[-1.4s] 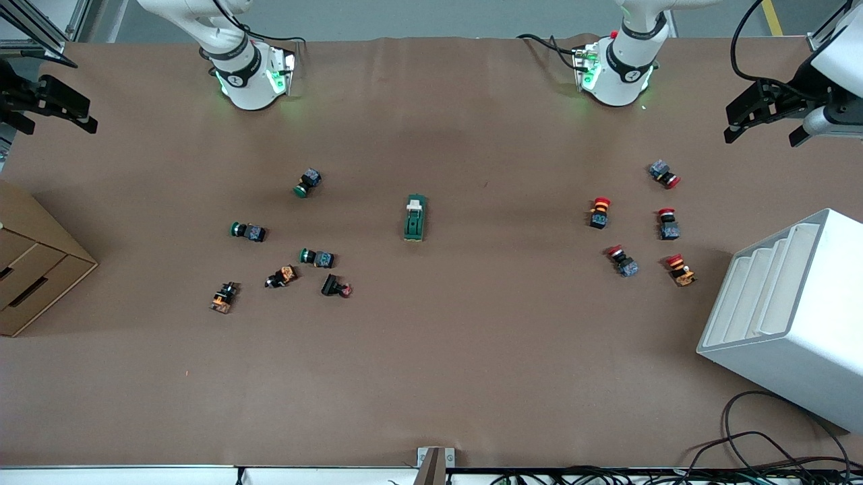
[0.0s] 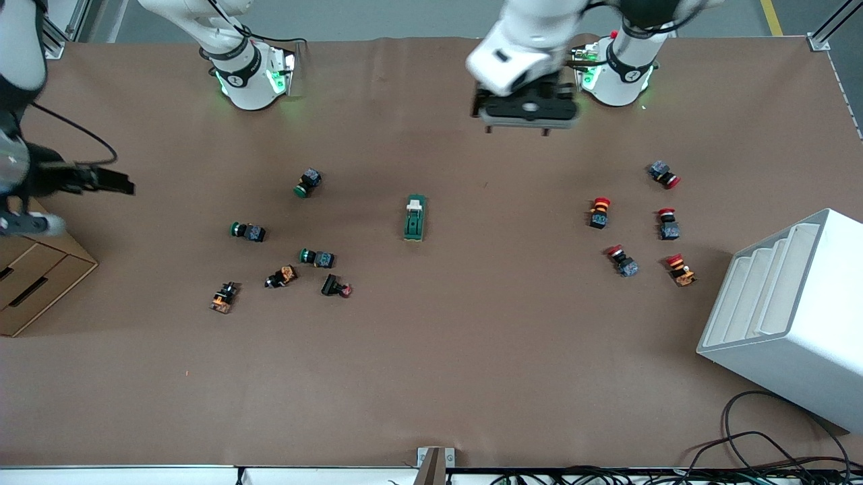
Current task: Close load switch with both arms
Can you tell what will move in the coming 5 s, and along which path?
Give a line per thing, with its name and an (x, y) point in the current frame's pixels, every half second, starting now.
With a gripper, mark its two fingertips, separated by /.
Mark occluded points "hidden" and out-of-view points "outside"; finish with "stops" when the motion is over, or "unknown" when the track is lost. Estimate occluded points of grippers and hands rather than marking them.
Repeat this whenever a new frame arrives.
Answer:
robot's left gripper: (491, 129)/(543, 131) (415, 135)/(456, 128) (398, 152)/(431, 144) (391, 166)/(423, 162) (397, 180)/(429, 178) (395, 186)/(428, 186) (396, 191)/(428, 192) stops
robot's right gripper: (82, 188)/(130, 188) (194, 211)/(230, 222) (315, 210)/(343, 226) (366, 212)/(391, 228) (385, 214)/(408, 229) (401, 205)/(424, 220) (409, 204)/(432, 220) (413, 204)/(434, 220) (413, 204)/(434, 221) (416, 213)/(437, 230) (416, 217)/(437, 234)

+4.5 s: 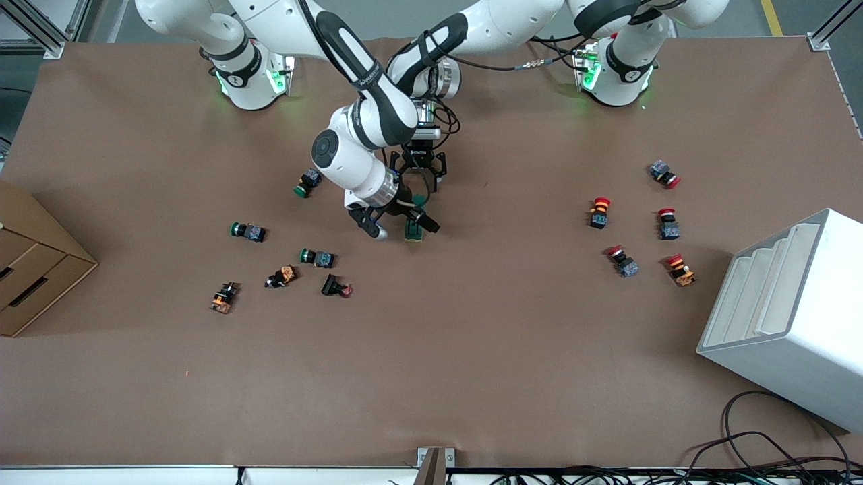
white load switch lever: (414, 216) (413, 223) (413, 228) stops
robot's left gripper: (402, 191)/(434, 192) (402, 191)/(434, 192) (402, 191)/(434, 192) (402, 192)/(434, 192) (407, 195)/(439, 192) (399, 194)/(434, 186) (431, 219)/(476, 207) (527, 231)/(581, 221) (652, 200)/(713, 200) (733, 152)/(801, 160) (724, 123)/(788, 129)
robot's right gripper: (415, 211)/(436, 229) (416, 217)/(437, 234) (415, 227)/(437, 243) (415, 227)/(438, 244) (378, 241)/(405, 259) (274, 251)/(312, 260) (151, 239)/(195, 243) (87, 214)/(136, 214) (62, 205)/(116, 205) (53, 194)/(108, 195) (52, 183)/(107, 183)

